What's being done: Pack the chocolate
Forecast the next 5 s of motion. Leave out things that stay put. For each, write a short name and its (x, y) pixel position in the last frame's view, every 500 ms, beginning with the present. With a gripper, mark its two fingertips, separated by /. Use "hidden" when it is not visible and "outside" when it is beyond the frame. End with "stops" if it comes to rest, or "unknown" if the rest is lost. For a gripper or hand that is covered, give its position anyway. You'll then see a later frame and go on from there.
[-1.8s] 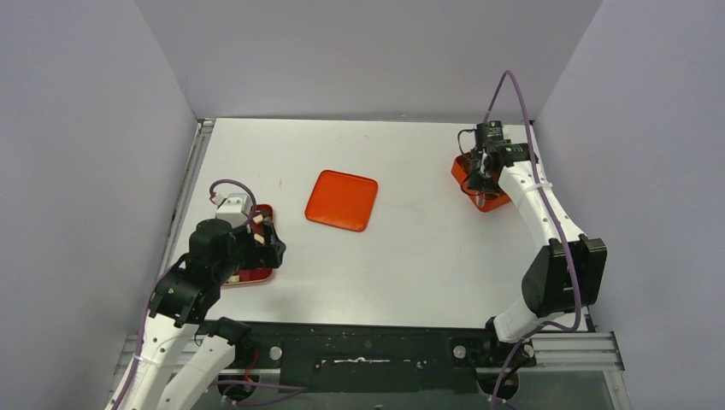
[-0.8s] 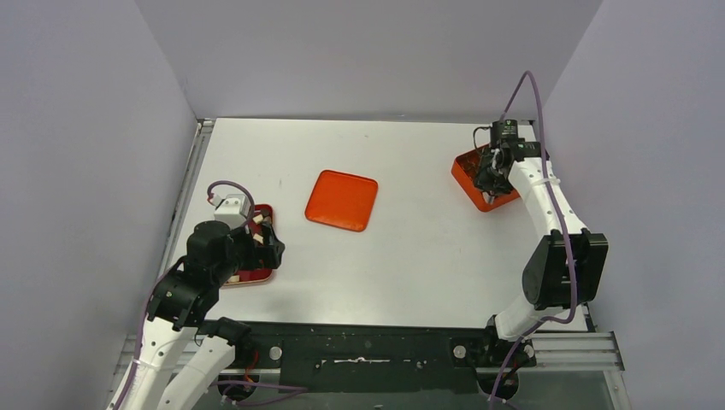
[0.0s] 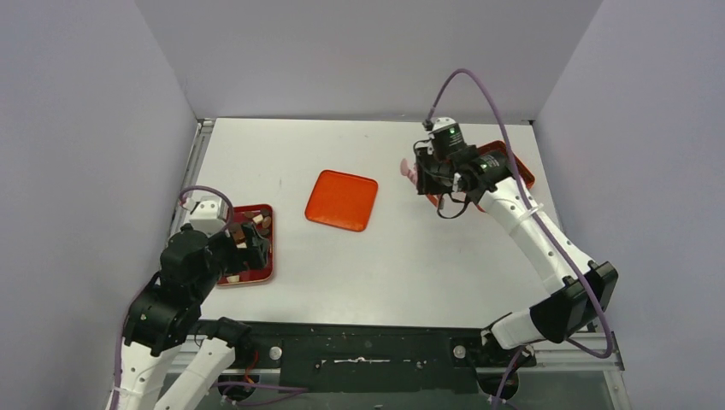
pink-tipped metal tongs: (421, 185) (335, 217) (313, 230) (292, 243) (271, 256) (271, 257) (288, 247) (336, 220) (393, 197) (448, 183) (472, 179)
robot's left gripper: (231, 240)/(267, 240) (196, 232)/(236, 231) (171, 243)/(212, 240) (170, 244)/(211, 241) (170, 244)/(211, 241) (177, 246)/(217, 243) (203, 247)/(239, 244) (246, 245)/(279, 244) (264, 250)/(296, 249) (261, 249)/(293, 250) (255, 247)/(288, 248)
robot's right gripper: (419, 187)/(429, 186) (333, 221)/(341, 216) (285, 248)/(292, 240) (278, 257)/(284, 249) (277, 266)/(283, 258) (276, 267)/(280, 262) (289, 263)/(293, 259) (334, 216)/(339, 213) (410, 193)/(415, 191) (462, 184)/(468, 184) (470, 184)/(476, 185)

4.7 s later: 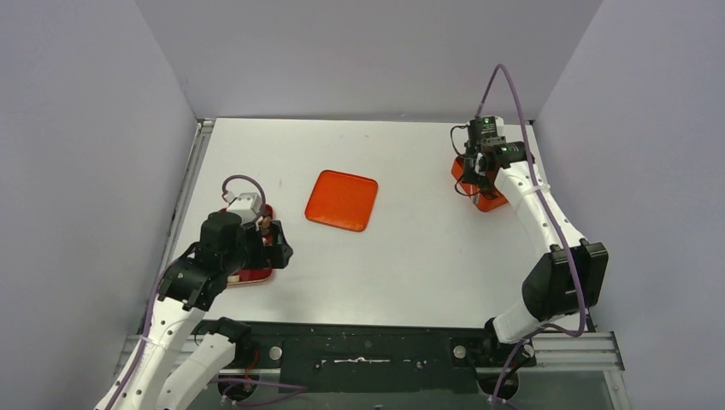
pink-tipped metal tongs: (472, 177) (472, 181) (471, 185) (446, 186) (412, 187) (355, 212) (299, 236) (281, 250) (267, 262) (264, 263) (260, 261)
robot's left gripper: (259, 248)/(291, 249) (254, 247)/(287, 247) (253, 247)/(286, 247) (246, 247)/(280, 246) (231, 243)/(267, 242) (208, 243)/(245, 241) (179, 245)/(218, 241) (163, 252)/(200, 246) (158, 254)/(195, 247) (148, 255)/(184, 250) (149, 256)/(185, 250)
robot's right gripper: (471, 181)/(476, 182) (471, 185)/(477, 186) (469, 186)/(479, 188) (461, 183)/(470, 184) (409, 192)/(417, 190) (350, 210)/(357, 206) (297, 241)/(303, 234) (277, 258)/(283, 251) (267, 271)/(273, 264) (265, 274)/(271, 266) (263, 271)/(266, 266)

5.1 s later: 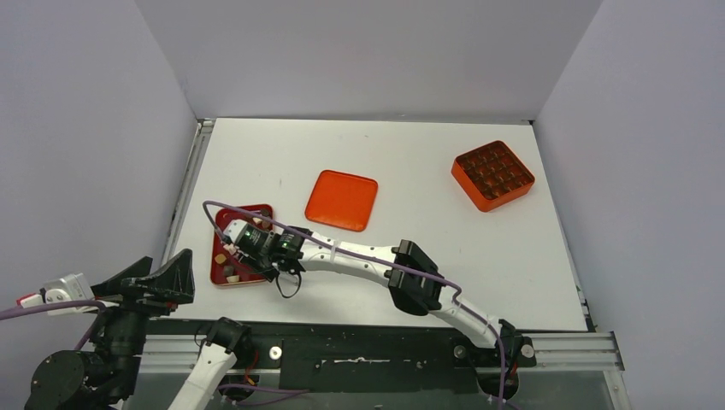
pink-tipped metal tongs: (259, 261) (267, 259) (274, 257) (281, 256) (304, 229) (305, 254) (312, 271) (324, 268) (326, 269) (335, 271) (346, 267)
robot's left gripper: (151, 256)/(186, 249) (155, 254)/(191, 247) (156, 251)/(192, 244) (169, 250)/(203, 241) (213, 233)/(239, 221) (242, 224)/(268, 211) (228, 242)/(255, 229) (267, 243)/(284, 239) (311, 264)/(321, 264) (331, 270)/(331, 270) (346, 250)/(346, 250)
robot's right gripper: (265, 273)/(268, 269) (276, 275)/(278, 270) (267, 264)/(273, 256) (292, 263)/(297, 255) (303, 233)/(310, 225) (300, 247)/(305, 239) (293, 244)/(298, 236) (338, 230)/(355, 214) (359, 225)/(388, 204) (390, 219)/(422, 203) (406, 223)/(439, 209)

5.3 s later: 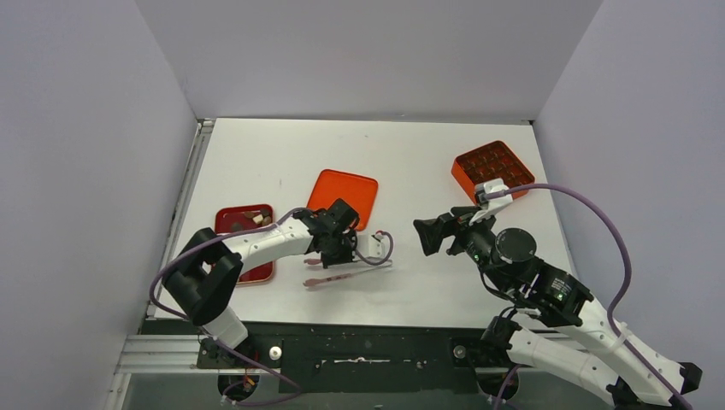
pink-tipped metal tongs: (346, 271) (343, 273) (343, 273) (343, 273) (343, 271) (340, 262) (337, 253) (336, 249) (333, 247) (311, 247) (284, 252)
robot's left gripper: (343, 260)/(343, 260) (318, 203)/(337, 233) (276, 232)/(307, 234) (257, 242)/(284, 234) (256, 248)/(283, 240) (260, 251)/(285, 242) (273, 252)/(293, 243) (286, 252)/(301, 243) (256, 236)/(278, 226) (176, 236)/(213, 219) (144, 244)/(187, 225)
robot's right gripper: (414, 221)/(448, 208) (390, 236)/(419, 213) (364, 257)/(378, 224) (357, 281)/(359, 255) (354, 285)/(353, 262) (350, 282)/(350, 268) (347, 266)/(348, 257) (338, 254)/(342, 244) (336, 254)/(340, 244) (304, 250)/(310, 241) (276, 256)/(282, 247)

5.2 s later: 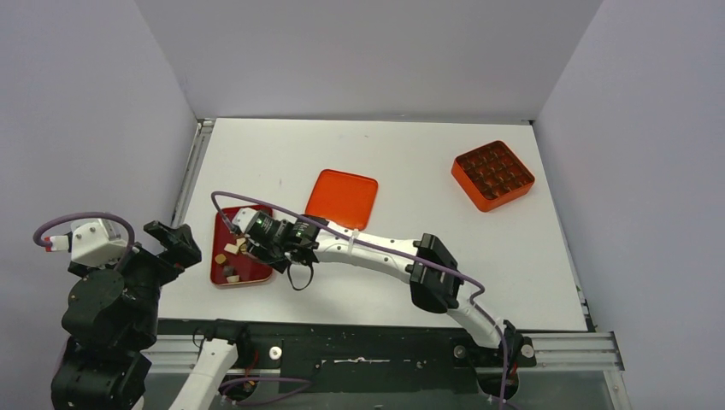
pink-tipped metal tongs: (272, 254) (269, 253) (267, 253) (271, 253) (285, 251) (326, 224) (407, 177) (462, 173) (470, 181) (471, 181) (467, 176)
robot's left gripper: (142, 245)/(185, 225) (143, 245)/(186, 225) (145, 244)/(188, 225) (147, 243)/(190, 225) (155, 243)/(198, 226) (197, 236)/(236, 227) (248, 239)/(280, 238) (259, 242)/(289, 243) stops
robot's right gripper: (276, 261)/(282, 252) (274, 260)/(280, 251) (271, 260)/(276, 252) (274, 262)/(277, 257) (285, 263)/(288, 258) (326, 227)/(330, 223) (406, 180)/(411, 178) (460, 175)/(465, 175) (467, 183)/(472, 183) stops

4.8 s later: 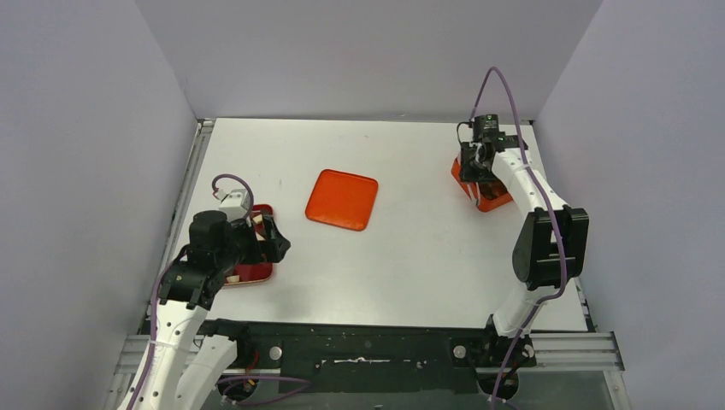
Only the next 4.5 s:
pink-tipped metal tongs: (471, 180) (462, 172) (403, 182) (340, 211) (281, 241) (279, 245) (279, 248) (279, 250) (287, 243) (306, 225)
robot's left gripper: (258, 241)/(289, 242) (256, 241)/(286, 241) (240, 239)/(272, 237) (197, 224)/(236, 218) (174, 221)/(215, 216) (174, 223)/(215, 219) (174, 223)/(215, 218) (172, 222)/(214, 218) (172, 223)/(214, 219) (208, 226)/(245, 223)
robot's right gripper: (466, 182)/(475, 182) (461, 176)/(469, 176) (399, 188)/(407, 185) (322, 224)/(328, 219) (281, 249)/(287, 243) (282, 254)/(287, 247) (279, 256)/(285, 250) (281, 259)/(285, 254) (281, 261)/(284, 257) (301, 236)/(305, 233)

